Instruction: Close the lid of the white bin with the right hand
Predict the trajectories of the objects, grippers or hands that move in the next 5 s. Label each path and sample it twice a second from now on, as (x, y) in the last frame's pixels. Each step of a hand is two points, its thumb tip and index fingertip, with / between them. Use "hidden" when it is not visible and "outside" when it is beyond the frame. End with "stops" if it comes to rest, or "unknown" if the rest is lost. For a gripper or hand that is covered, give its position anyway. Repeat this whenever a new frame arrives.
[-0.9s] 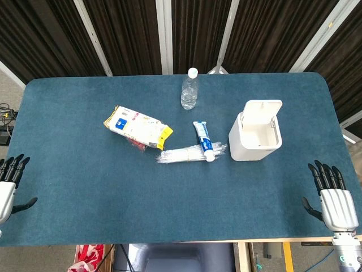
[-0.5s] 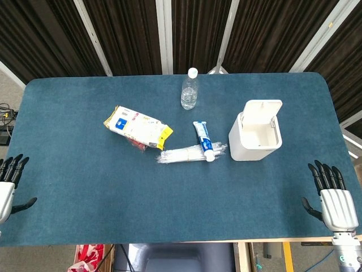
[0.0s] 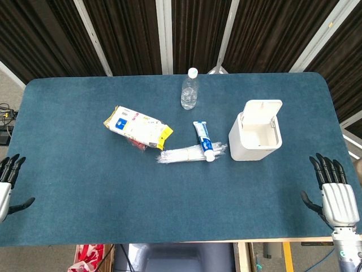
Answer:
white bin lid: (261, 112) (261, 112) (261, 112) (261, 112) (260, 114) (260, 119) (260, 126) (260, 130) stops
right robot hand: (302, 192)/(310, 158) (303, 154)/(307, 120) (289, 117)/(285, 92) (273, 109)/(267, 95) (270, 113)/(263, 103) (268, 123)/(259, 114) (265, 139)/(255, 130) (262, 148)/(253, 138) (261, 151)/(252, 139) (265, 147)/(256, 133) (282, 144)/(278, 121)

